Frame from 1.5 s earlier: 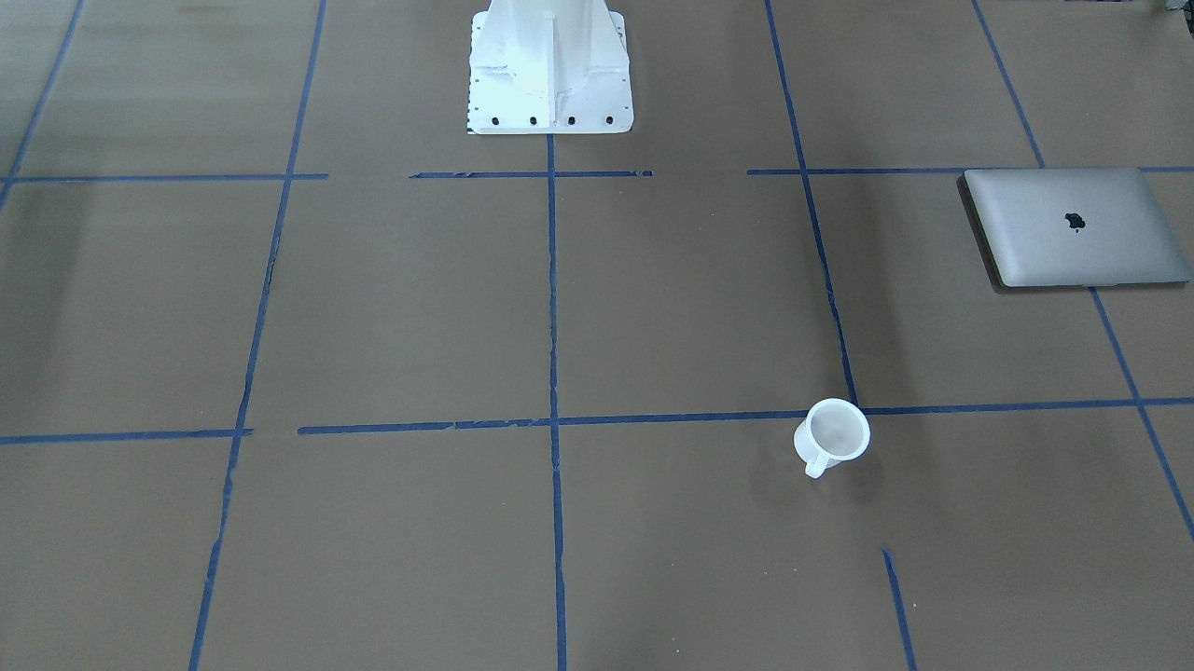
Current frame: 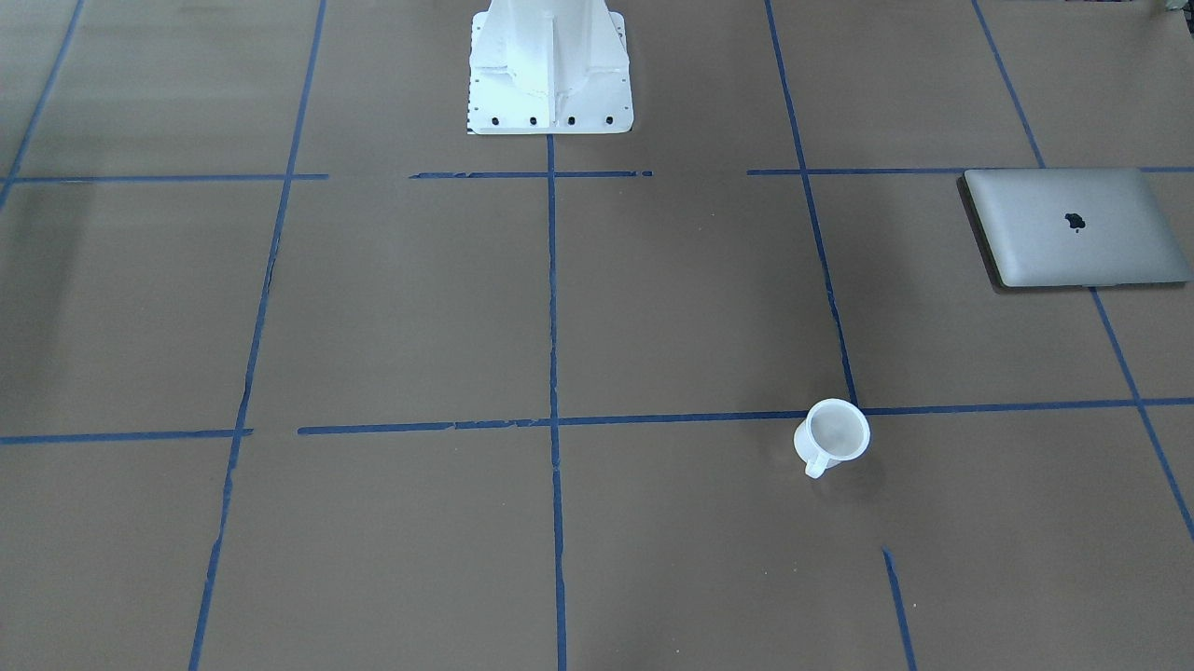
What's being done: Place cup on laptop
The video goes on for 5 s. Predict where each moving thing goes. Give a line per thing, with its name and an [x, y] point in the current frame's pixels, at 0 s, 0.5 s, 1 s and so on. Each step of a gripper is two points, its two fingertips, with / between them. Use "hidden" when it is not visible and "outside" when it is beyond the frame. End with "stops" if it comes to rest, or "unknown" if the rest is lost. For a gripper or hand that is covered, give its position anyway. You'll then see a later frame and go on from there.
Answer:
white cup: [832, 436] [832, 436] [832, 436] [832, 436] [832, 436] [832, 436] [832, 436] [832, 432] [832, 428] [886, 408] [976, 375]
robot's left gripper: outside [1175, 358]/[1091, 342] [1027, 368]/[949, 356] [942, 431]/[867, 419] [896, 466]/[824, 452] [865, 477]/[795, 463] [844, 476]/[781, 462] [838, 479]/[788, 469] [814, 476]/[802, 474] [864, 483]/[852, 481] [1002, 421]/[989, 421]

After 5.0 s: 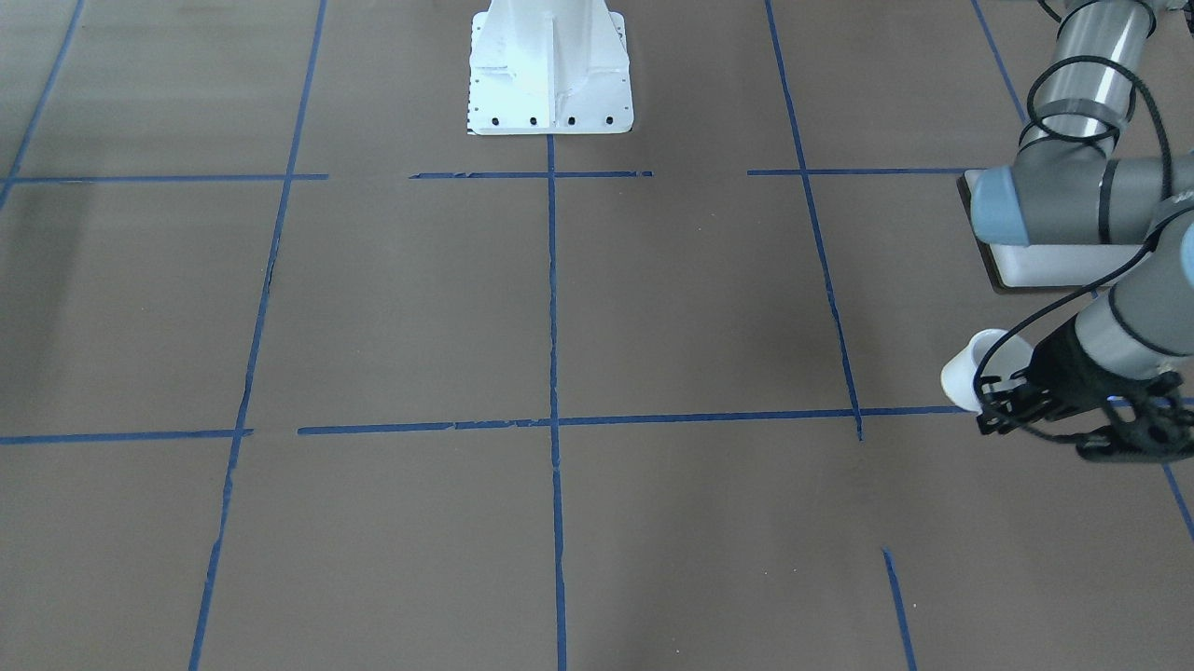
white cup: [983, 373] [1056, 270] [1106, 203] [1102, 211] [1091, 211] stops
robot's left gripper: [1013, 412]/[1000, 412] [1101, 282]/[1089, 283] [1121, 246]/[1112, 247] [1119, 251]/[1111, 253] [1098, 250]/[1090, 251] [1108, 247]/[1077, 250] [1120, 248]/[1067, 248] [1173, 257]/[1114, 253] outside outside outside

